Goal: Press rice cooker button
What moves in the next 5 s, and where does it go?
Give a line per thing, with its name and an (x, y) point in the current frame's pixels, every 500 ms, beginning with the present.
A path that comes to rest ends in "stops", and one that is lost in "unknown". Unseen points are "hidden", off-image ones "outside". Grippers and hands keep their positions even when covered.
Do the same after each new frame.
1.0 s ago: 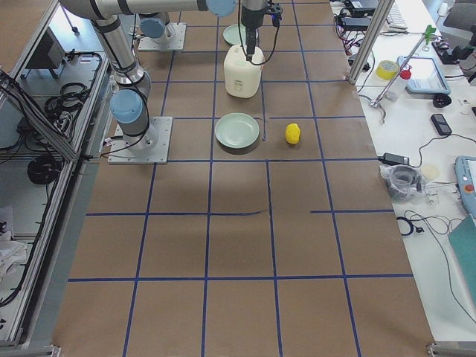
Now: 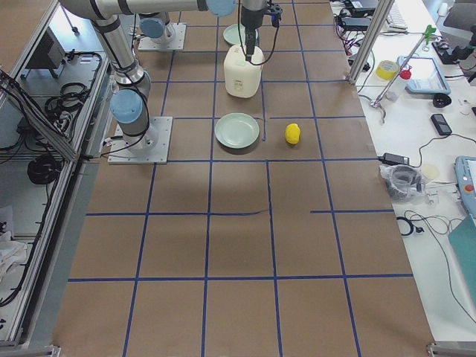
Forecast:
cream rice cooker lid: (244, 56) (244, 56) (244, 56) (244, 56) (244, 56) (244, 56) (244, 56) (244, 55) (244, 54) (244, 46) (244, 37)

